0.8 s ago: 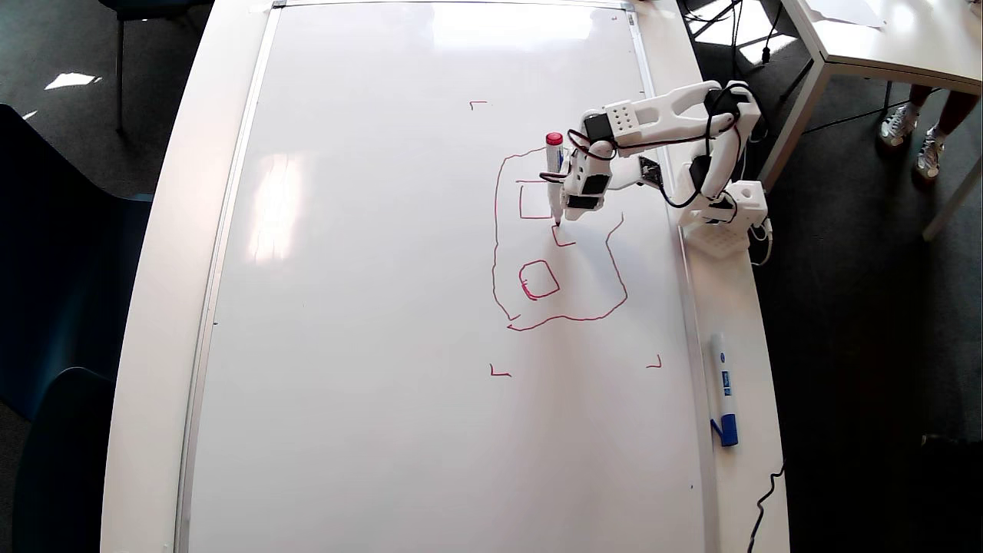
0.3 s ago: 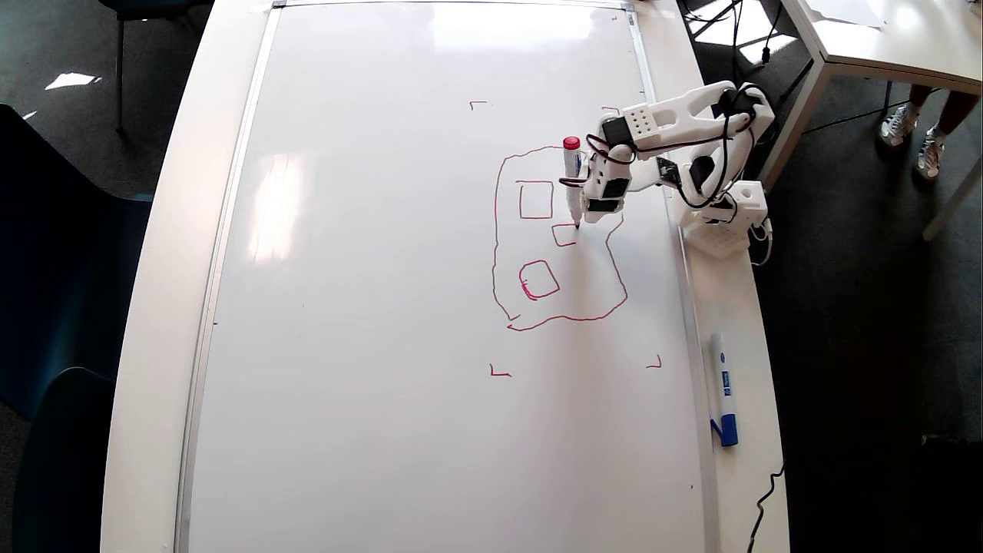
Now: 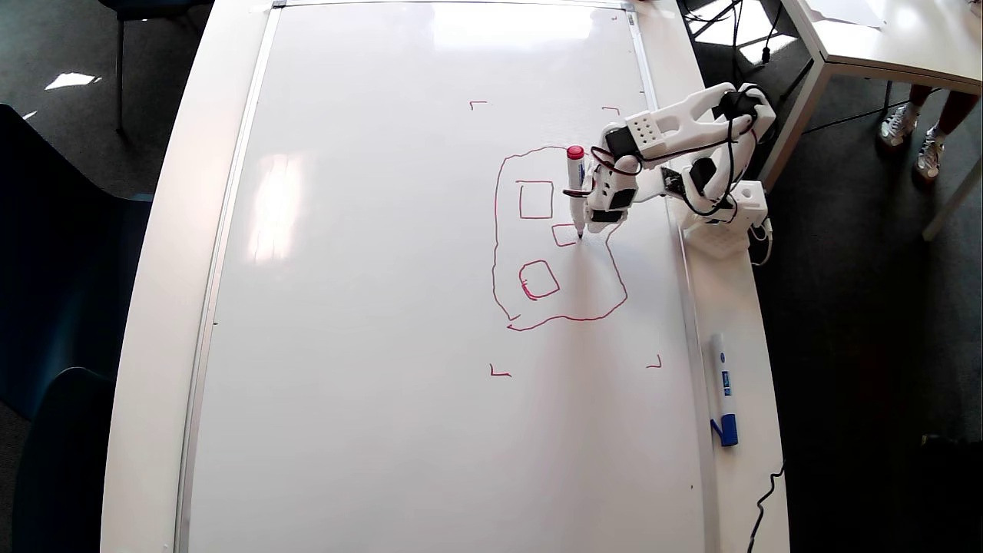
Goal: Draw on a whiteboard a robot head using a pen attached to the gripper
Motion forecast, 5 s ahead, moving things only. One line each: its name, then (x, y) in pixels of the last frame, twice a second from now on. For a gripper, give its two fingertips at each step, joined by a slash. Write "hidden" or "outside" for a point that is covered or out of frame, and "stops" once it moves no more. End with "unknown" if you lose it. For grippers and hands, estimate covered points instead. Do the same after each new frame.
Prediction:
red-capped whiteboard marker: (578, 192) (576, 197) (562, 170) (526, 176) (504, 183) (496, 189) (473, 192) (468, 204) (455, 194) (472, 178) (476, 192)
gripper: (597, 230)/(596, 230) (589, 235)/(589, 235) (575, 215)/(574, 215) (539, 220)/(539, 220) (520, 227)/(520, 227) (512, 230)/(512, 230) (487, 235)/(487, 235) (481, 248)/(481, 248) (465, 240)/(465, 240) (484, 222)/(484, 222) (482, 238)/(482, 238)

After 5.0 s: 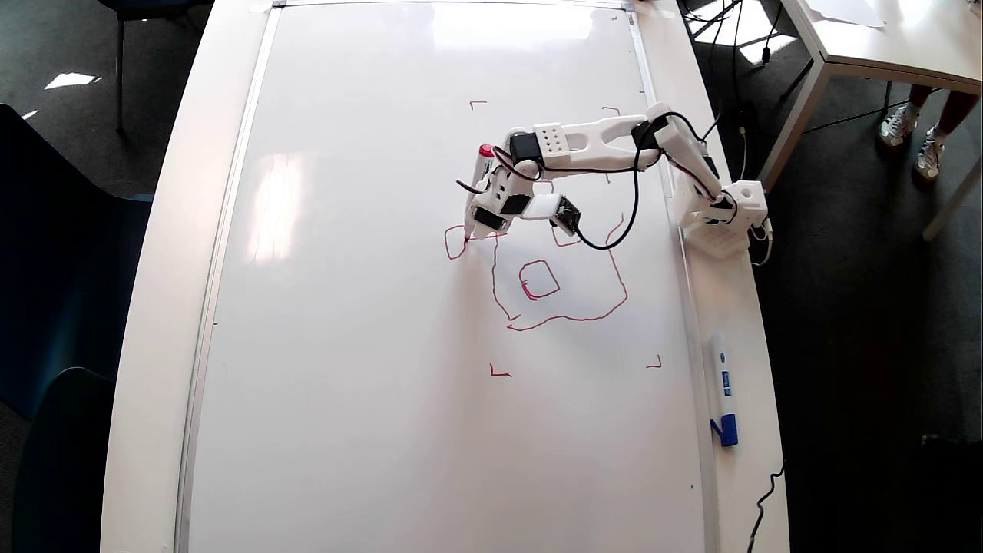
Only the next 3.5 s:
red-capped whiteboard marker: (476, 192) (482, 160) (536, 115) (622, 63) (685, 60) (742, 60) (753, 66) (753, 66)
gripper: (482, 238)/(482, 238) (457, 194)/(457, 194) (501, 132)/(501, 132) (595, 41)/(595, 40) (700, 34)/(700, 34) (774, 51)/(774, 50) (794, 59)/(794, 59) (794, 59)/(794, 59)

